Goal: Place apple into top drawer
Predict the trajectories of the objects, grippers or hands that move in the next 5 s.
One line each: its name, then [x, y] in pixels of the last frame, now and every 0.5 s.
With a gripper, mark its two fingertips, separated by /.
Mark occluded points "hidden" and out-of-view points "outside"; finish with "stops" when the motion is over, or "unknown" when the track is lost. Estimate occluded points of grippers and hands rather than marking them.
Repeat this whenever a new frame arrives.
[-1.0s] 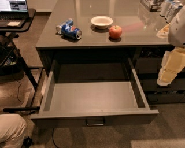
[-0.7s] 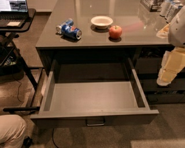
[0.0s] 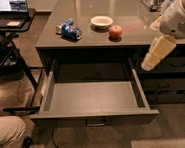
robot gripper: [145, 67]/[151, 27] [139, 61]/[150, 26] [133, 55]/[148, 24] [126, 48]/[144, 24] [117, 41]/[136, 24] [112, 35]/[131, 23] [111, 34]/[130, 23] [107, 32]/[125, 23] [103, 32]/[120, 24] [100, 34]/[116, 25] [104, 34]/[114, 24]

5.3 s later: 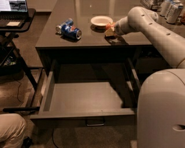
red apple: [112, 29] [117, 27] [122, 28] [120, 39] [116, 54] [112, 61] [109, 64] [102, 72] [94, 77] [92, 77] [77, 82]
robot gripper: [106, 34]/[113, 24] [111, 32]/[117, 23] [115, 35]/[121, 25] [115, 47]/[119, 36] [112, 63]/[115, 51] [109, 70]/[111, 59] [107, 72]/[108, 61] [99, 79]/[101, 69] [91, 83]/[94, 74] [89, 83]/[92, 74] [88, 83]/[95, 74]

